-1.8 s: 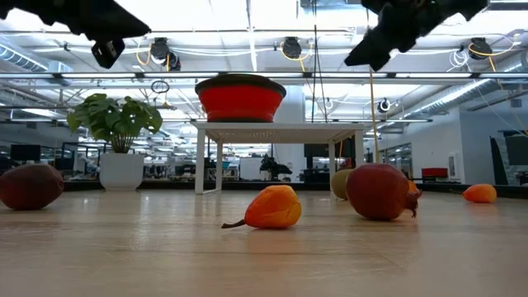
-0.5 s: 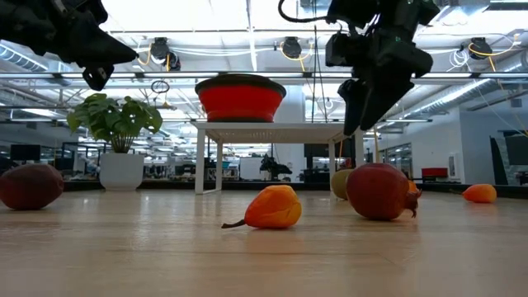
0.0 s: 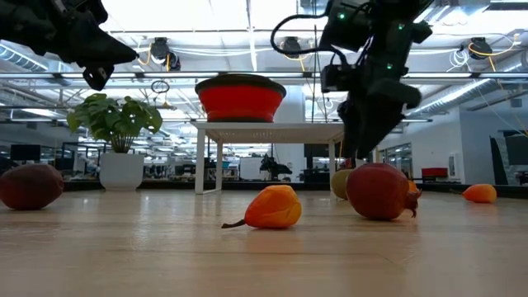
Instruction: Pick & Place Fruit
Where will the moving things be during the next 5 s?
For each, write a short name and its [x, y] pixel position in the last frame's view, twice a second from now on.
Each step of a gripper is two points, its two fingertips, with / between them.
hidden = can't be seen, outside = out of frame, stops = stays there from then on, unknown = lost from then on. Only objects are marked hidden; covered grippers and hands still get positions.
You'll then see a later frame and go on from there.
brown kiwi: [351, 185] [351, 185] [351, 185] [351, 185] [350, 183] [320, 121] [294, 34] [288, 10] [287, 7] [286, 9] [283, 15]
robot's right gripper: [356, 158]/[345, 157] [355, 176]/[346, 172] [369, 195]/[358, 189] [353, 188]/[347, 184] [349, 187]/[346, 184] [315, 120]/[311, 133] [283, 3]/[279, 34] outside/[280, 21] outside/[281, 19] outside/[281, 19] [276, 1]/[274, 31]

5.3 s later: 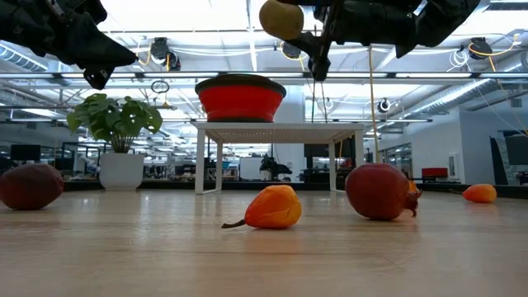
brown kiwi: [281, 18] [281, 21] [279, 25] [278, 41] [276, 44] [272, 27] [278, 34] [278, 41] [274, 40] [275, 40] [261, 59]
robot's right gripper: [277, 1]/[273, 30] [278, 8]/[272, 24] [277, 16]/[272, 21] [276, 36]/[272, 35] [273, 48]/[269, 51] [266, 15]/[266, 19] [275, 30]/[278, 32] [272, 39]/[274, 41] [270, 35]/[272, 38] [270, 34]/[272, 37] [255, 56]/[259, 58]

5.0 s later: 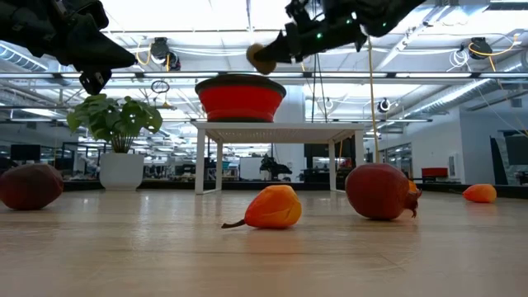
brown kiwi: [261, 59] [260, 67] [257, 67] [254, 62] [249, 49] [243, 32] [240, 33] [238, 32] [236, 30] stops
robot's left gripper: [136, 62]/[135, 60] [136, 63]/[135, 60] [136, 62]/[135, 60] [136, 63]/[135, 60] [144, 44]/[143, 41] [150, 9]/[150, 6] [156, 6]/[156, 2] [192, 21]/outside [220, 29]/outside [228, 41]/[244, 7] [231, 36]/[243, 11]
robot's right gripper: [255, 56]/[259, 58] [252, 62]/[256, 68] [254, 66]/[258, 73] [251, 56]/[254, 64] [245, 41]/[246, 51] [240, 22]/[238, 32] [238, 20]/[236, 28] [234, 33]/[236, 33] [234, 36]/[237, 31] [231, 30]/[234, 26] [229, 27]/[232, 22]

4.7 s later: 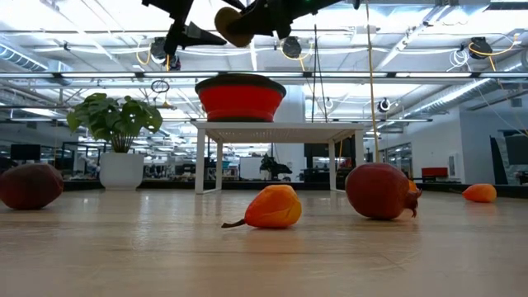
brown kiwi: [234, 27] [233, 33] [232, 38] [231, 43] [229, 48] [228, 53] [230, 71] [237, 78] [237, 79] [233, 84] [230, 87]
robot's left gripper: [227, 41]/[244, 7] [233, 33]/[241, 14] [231, 39]/[240, 21] [227, 52]/[237, 38] [225, 59]/[234, 46] [225, 56]/[234, 44] [229, 64]/[240, 53] [241, 72]/[253, 65] [238, 74]/[251, 68] [233, 82]/[246, 78] [230, 87]/[243, 83]
robot's right gripper: [230, 28]/[232, 23] [229, 27]/[232, 21] [230, 28]/[237, 22] [243, 40]/[252, 29] [264, 32]/[272, 30] [280, 17]/[282, 18] outside outside outside outside outside

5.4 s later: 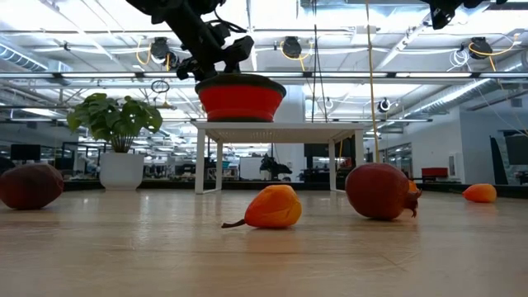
robot's left gripper: [229, 88]/[243, 84] [228, 91]/[242, 87] [227, 88]/[246, 83] [234, 61]/[252, 54] [248, 33]/[261, 23] [258, 6]/outside [214, 23]/[223, 12] [156, 50]/[176, 37] [102, 96]/[138, 84] [45, 122]/[91, 117] [23, 135]/[70, 133]
robot's right gripper: outside outside outside outside outside [424, 4]/[424, 4] [421, 27]/[421, 27] [440, 25]/[440, 25] [438, 28]/[438, 28] [427, 51]/[427, 51] [427, 51]/[427, 51]

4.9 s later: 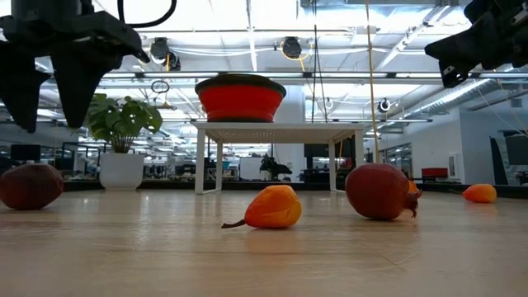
dark red mango: [31, 186] [31, 186] [30, 186] [30, 186] [30, 186] [50, 169] [115, 115] hidden hidden hidden hidden
robot's left gripper: [25, 132]/[72, 129] [22, 148]/[72, 147] [8, 179]/[53, 188] [3, 192]/[45, 207] [7, 193]/[40, 205] [18, 186]/[43, 192] [149, 104]/[170, 85] outside outside outside outside

